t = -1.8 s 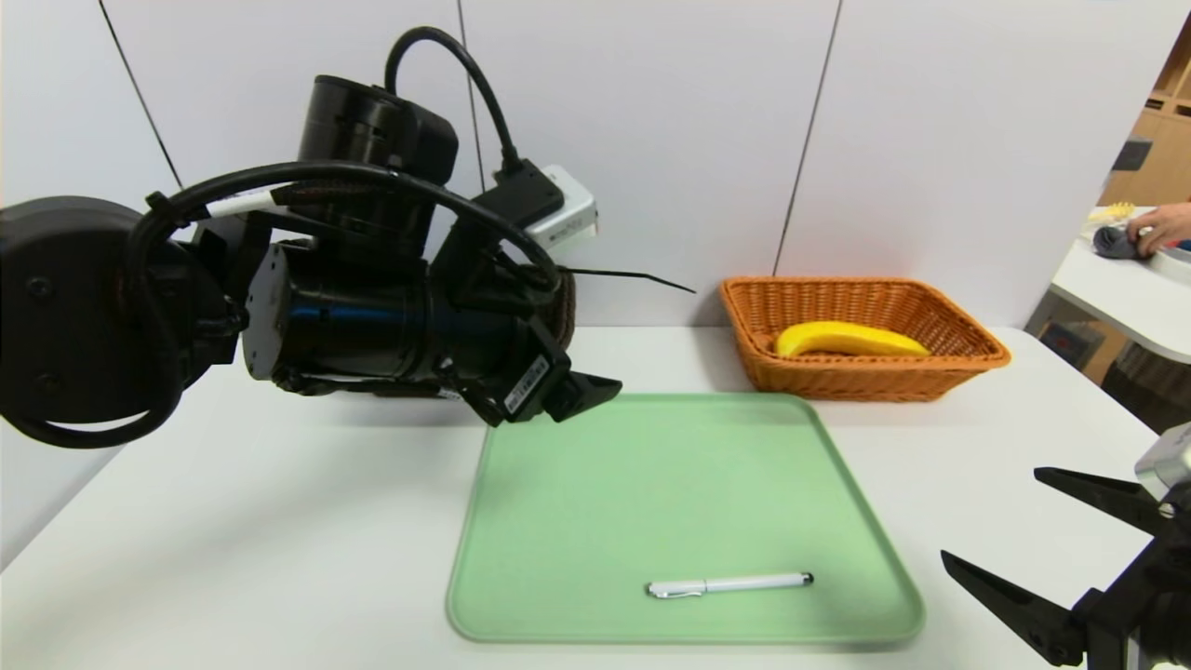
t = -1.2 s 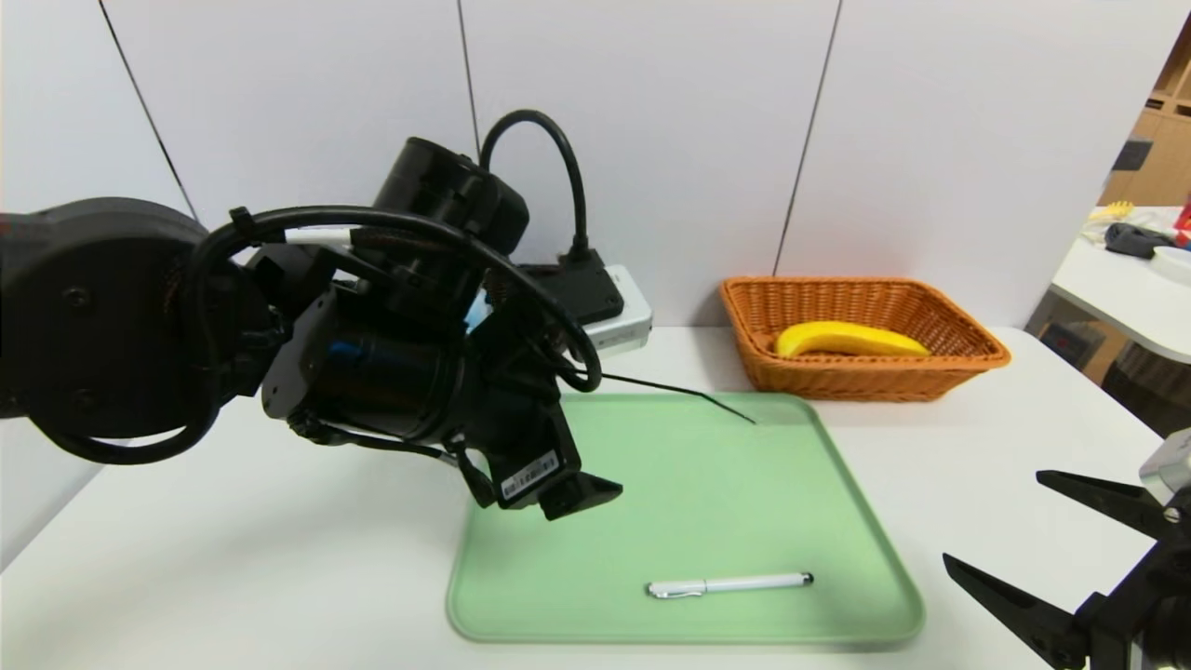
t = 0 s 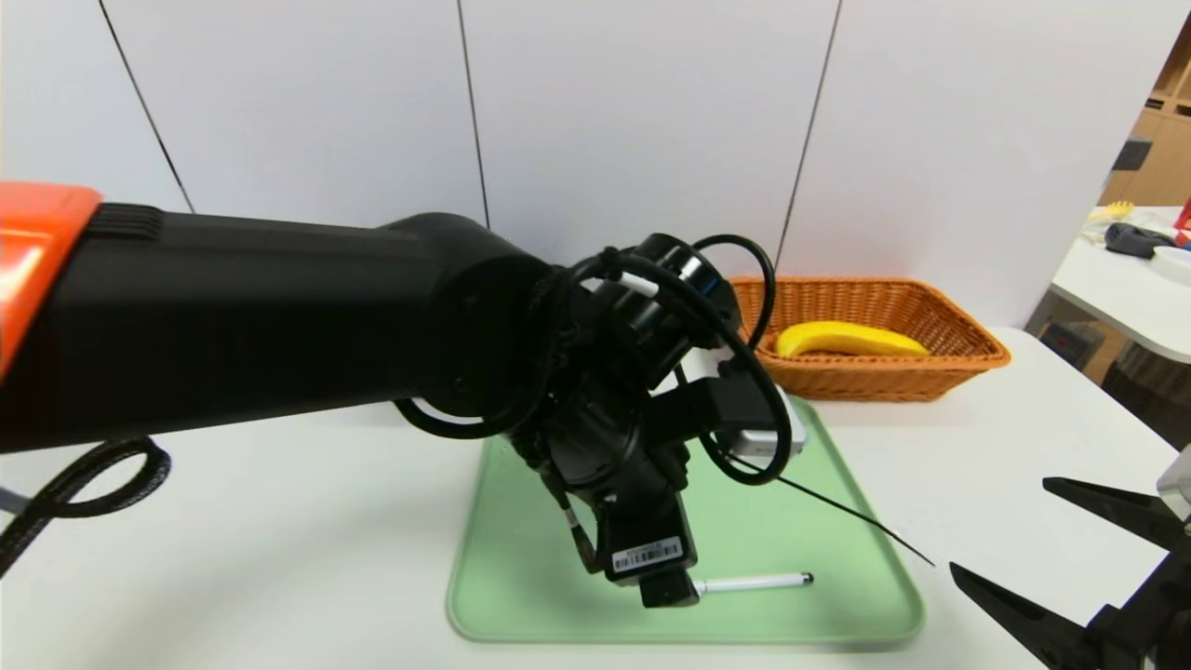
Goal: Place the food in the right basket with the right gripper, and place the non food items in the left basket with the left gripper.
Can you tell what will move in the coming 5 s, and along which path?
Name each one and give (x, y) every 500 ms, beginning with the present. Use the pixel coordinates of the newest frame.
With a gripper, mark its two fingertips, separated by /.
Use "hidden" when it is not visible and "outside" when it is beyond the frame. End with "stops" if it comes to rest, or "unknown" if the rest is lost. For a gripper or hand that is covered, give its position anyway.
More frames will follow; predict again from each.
robot's left gripper: (661, 461)/(694, 583) (666, 484)/(696, 600) (675, 490)/(705, 602) (686, 497)/(716, 606) (685, 507)/(713, 616) (673, 526)/(699, 636) (674, 541)/(694, 629) (668, 564)/(679, 617) (664, 568)/(675, 620) (680, 565)/(692, 614) (681, 576)/(683, 584)
robot's right gripper: (961, 573)/(1049, 492) (949, 552)/(1036, 472) (943, 557)/(1028, 477) (943, 560)/(1028, 480) (946, 564)/(1032, 483) (950, 566)/(1035, 485) stops

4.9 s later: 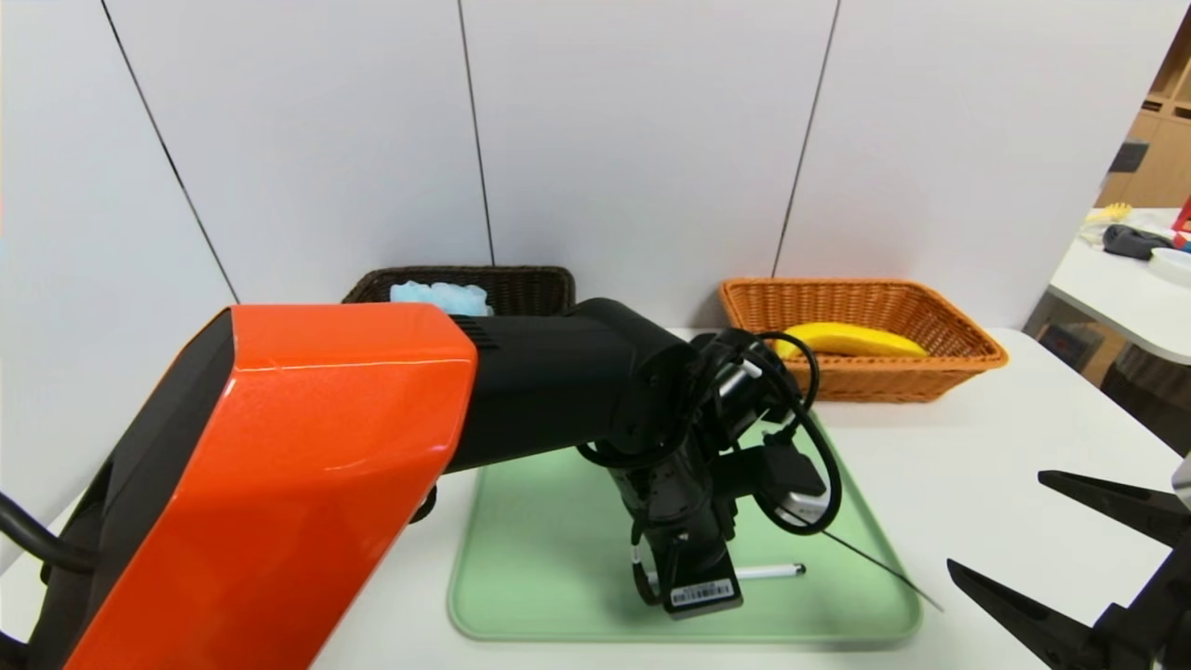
white pen: (722, 575) (728, 527) (733, 478) (736, 343) (707, 245) (597, 225) (519, 223) (488, 256) (482, 285) (482, 301) (484, 317)
robot's left gripper: (685, 577)/(687, 586) (678, 572)/(681, 581) (714, 473)/(717, 481) (722, 349)/(727, 355) (702, 250)/(709, 255) (594, 232)/(600, 236) (514, 230)/(520, 232) (477, 259)/(483, 261) (475, 288)/(480, 290) (475, 303)/(480, 306) (479, 307)/(484, 310)
robot's right gripper: (959, 570)/(1045, 485) (953, 570)/(1039, 485) (949, 572)/(1033, 486) (941, 561)/(1024, 476) (938, 556)/(1021, 471) (937, 551)/(1020, 463) (939, 549)/(1023, 462) (939, 550)/(1023, 462) (938, 550)/(1023, 462) (933, 546)/(1016, 460) (925, 547)/(1007, 460)

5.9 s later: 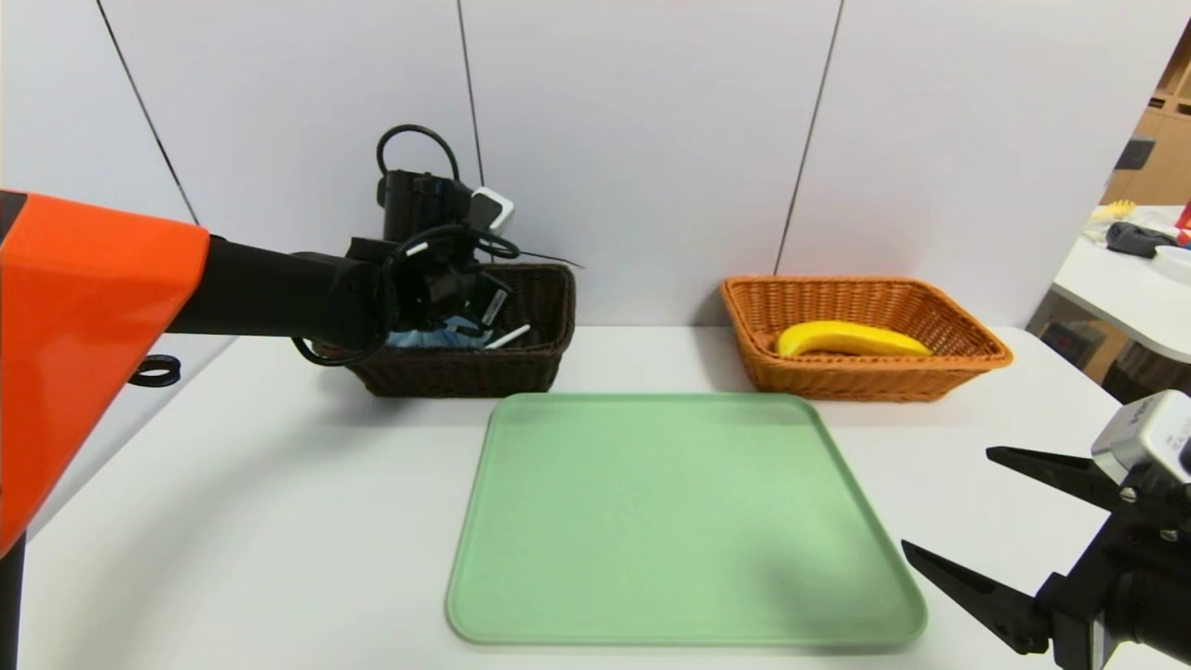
robot's left gripper: (466, 270)/(501, 289) (450, 249)/(505, 279) (392, 250)/(466, 286) (281, 300)/(379, 337) (162, 372)/(287, 403) (18, 431)/(175, 450) outside/(53, 476) outside outside outside outside/(7, 654)
robot's right gripper: (913, 550)/(993, 461) (913, 550)/(993, 461) (919, 538)/(1005, 455) (928, 515)/(1023, 443) (981, 478)/(1093, 429) (1068, 467)/outside (1161, 497)/outside outside outside outside outside

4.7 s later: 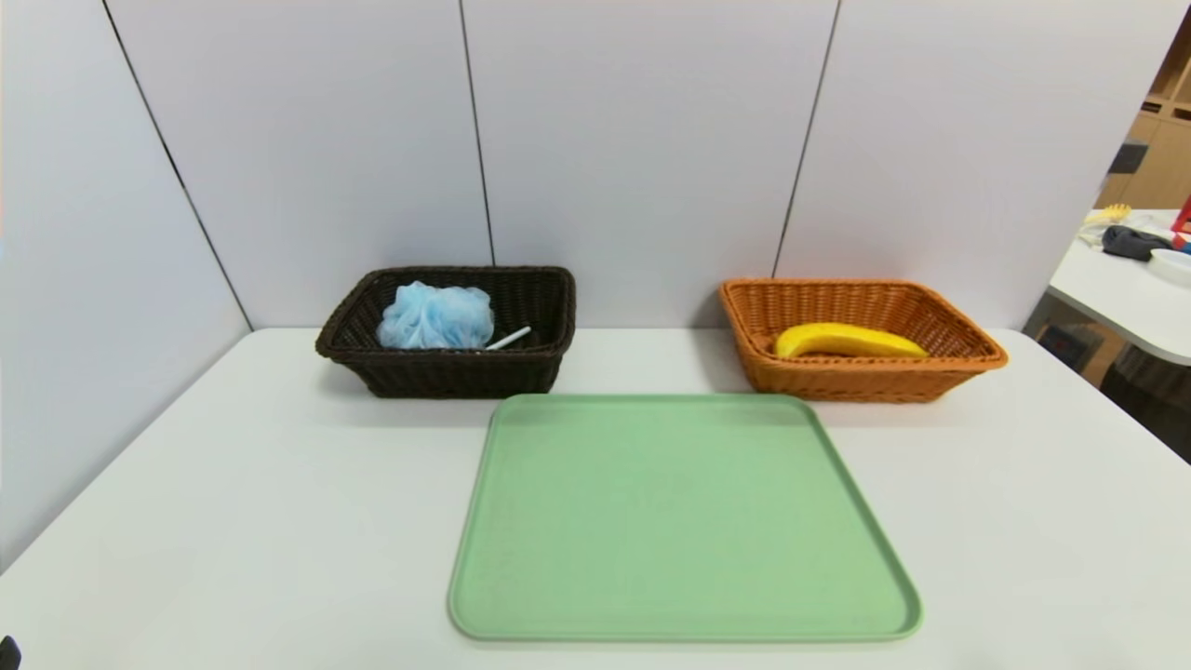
robot's left gripper: outside outside/(12, 658) outside outside outside outside outside outside outside stops

